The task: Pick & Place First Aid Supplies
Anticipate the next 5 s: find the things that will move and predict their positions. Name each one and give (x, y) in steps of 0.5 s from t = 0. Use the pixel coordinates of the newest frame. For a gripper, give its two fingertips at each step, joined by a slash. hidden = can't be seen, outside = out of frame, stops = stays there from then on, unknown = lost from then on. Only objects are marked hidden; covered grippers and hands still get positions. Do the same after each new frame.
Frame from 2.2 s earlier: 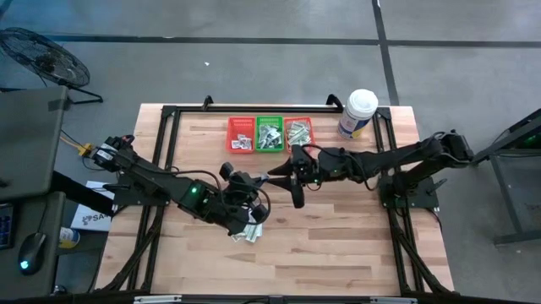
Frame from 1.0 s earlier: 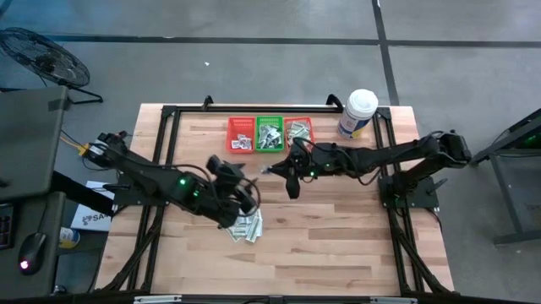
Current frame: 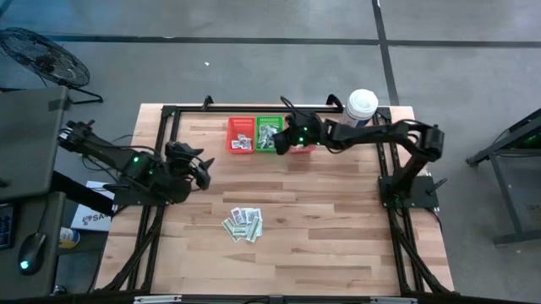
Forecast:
robot's left gripper: (204, 149)/(214, 157) (202, 153)/(210, 161) (198, 149)/(206, 158) (199, 151)/(207, 160) (210, 168)/(216, 179) (219, 193)/(226, 201) (228, 208)/(236, 214) (228, 211)/(237, 217) (231, 212)/(239, 217) (233, 211)/(241, 216) (234, 209)/(242, 214)
robot's right gripper: (272, 136)/(272, 136) (272, 133)/(272, 133) (271, 133)/(273, 132) (270, 129)/(274, 127) (277, 126)/(280, 124) (291, 131)/(294, 127) (300, 138)/(302, 133) (300, 147)/(301, 141) stops

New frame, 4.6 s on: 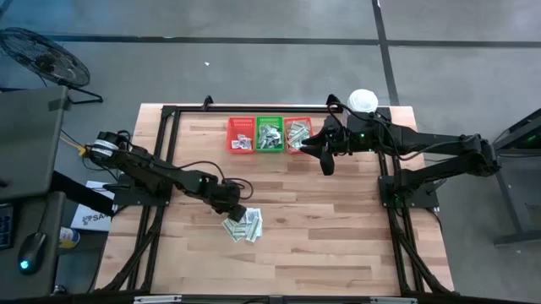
small white ointment packet: hidden hidden hidden hidden (236, 217) (234, 215) (232, 211) (236, 178) (238, 141) (236, 131) (237, 132)
robot's left gripper: (233, 211)/(242, 216) (233, 208)/(241, 213) (230, 207)/(238, 213) (231, 210)/(232, 211) (230, 209)/(230, 209) (229, 207)/(229, 207) (232, 203)/(232, 203) (236, 176)/(236, 176) (237, 138)/(237, 138) (233, 129)/(233, 129) (235, 129)/(235, 129)
robot's right gripper: (300, 149)/(301, 143) (300, 150)/(302, 144) (301, 151)/(303, 145) (301, 151)/(303, 145) (302, 153)/(303, 147) (302, 153)/(303, 147) (302, 152)/(304, 147) (304, 147)/(306, 142) (305, 142)/(307, 137) (306, 135)/(309, 130) (307, 134)/(310, 129)

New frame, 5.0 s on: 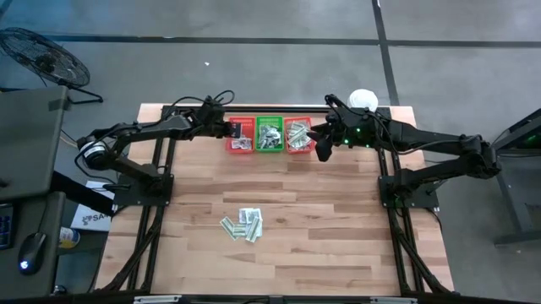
robot's left gripper: (235, 129)/(235, 129) (234, 129)/(236, 129) (235, 132)/(241, 134) (233, 168)/(239, 173) (224, 191)/(230, 196) (216, 207)/(221, 214) (215, 210)/(219, 218) stops
robot's right gripper: (307, 134)/(310, 129) (306, 137)/(309, 133) (306, 143)/(308, 138) (305, 157)/(306, 151) (286, 188)/(286, 182) (262, 203)/(263, 198) (261, 216)/(262, 210) (260, 214)/(262, 208) (261, 217)/(262, 210) (251, 221)/(253, 210) (260, 237)/(260, 226)

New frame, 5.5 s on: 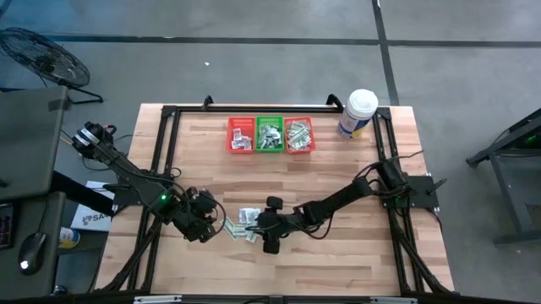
wrapped bandage strip: (253, 229) (252, 231) (253, 233) (255, 236) (256, 238) (255, 237) (256, 236) (263, 238) (272, 240) (287, 238) (292, 236)
blue and white wipe packet: (254, 216) (251, 217) (251, 220) (254, 224) (254, 224) (253, 223) (253, 222) (259, 225) (266, 229) (281, 230) (288, 231)
blue and white wipe packet: (255, 229) (253, 231) (252, 234) (253, 239) (253, 240) (251, 239) (251, 239) (257, 241) (267, 245) (283, 243) (289, 241)
robot's right gripper: (254, 232)/(255, 221) (255, 233)/(256, 223) (260, 231)/(261, 229) (258, 234)/(259, 227) (260, 243)/(258, 229) (261, 242)/(259, 229) (264, 235)/(264, 229) (268, 237)/(268, 233) (280, 240)/(275, 229) (296, 232)/(291, 221) (303, 229)/(297, 219)

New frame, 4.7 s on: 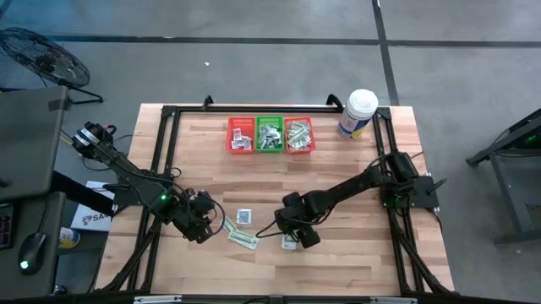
wrapped bandage strip: (292, 236) (292, 236) (292, 236) (293, 224) (294, 209) (293, 182) (293, 159) (295, 146) (296, 136) stops
blue and white wipe packet: (287, 231) (289, 231) (290, 231) (293, 222) (296, 209) stops
blue and white wipe packet: (289, 241) (289, 241) (292, 241) (295, 237) (297, 231) stops
robot's left gripper: (209, 213)/(213, 221) (209, 213)/(213, 221) (209, 213)/(213, 221) (209, 214)/(213, 221) (210, 213)/(213, 221) (211, 212)/(215, 220) (212, 210)/(217, 217) (213, 208)/(218, 214) (214, 206)/(220, 212) stops
robot's right gripper: (300, 231)/(295, 220) (302, 229)/(298, 220) (301, 225)/(300, 224) (299, 217)/(299, 217) (297, 202)/(297, 202) (295, 176)/(295, 176) (298, 159)/(298, 159) (300, 147)/(300, 147) (299, 132)/(299, 132) stops

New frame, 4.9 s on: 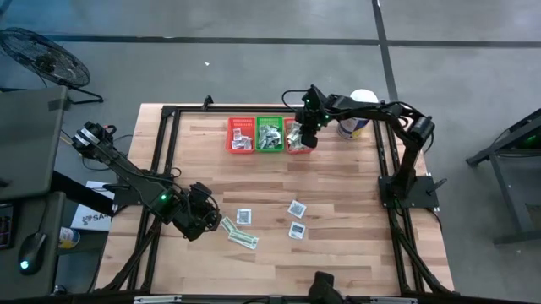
robot's left gripper: (214, 205)/(220, 210) (214, 205)/(220, 210) (214, 205)/(220, 210) (214, 205)/(220, 211) (213, 208)/(218, 214) (212, 210)/(217, 217) (214, 212)/(217, 220) (212, 214)/(216, 222) (212, 215)/(216, 222) (212, 214)/(216, 222) (215, 212)/(219, 219)
robot's right gripper: (299, 134)/(299, 131) (300, 132)/(301, 126) (303, 135)/(304, 129) (305, 145)/(306, 139) (301, 170)/(304, 161) (304, 199)/(305, 188) (302, 211)/(303, 199) (298, 216)/(297, 204) (299, 219)/(298, 208) (298, 213)/(298, 210) (297, 207)/(297, 207)

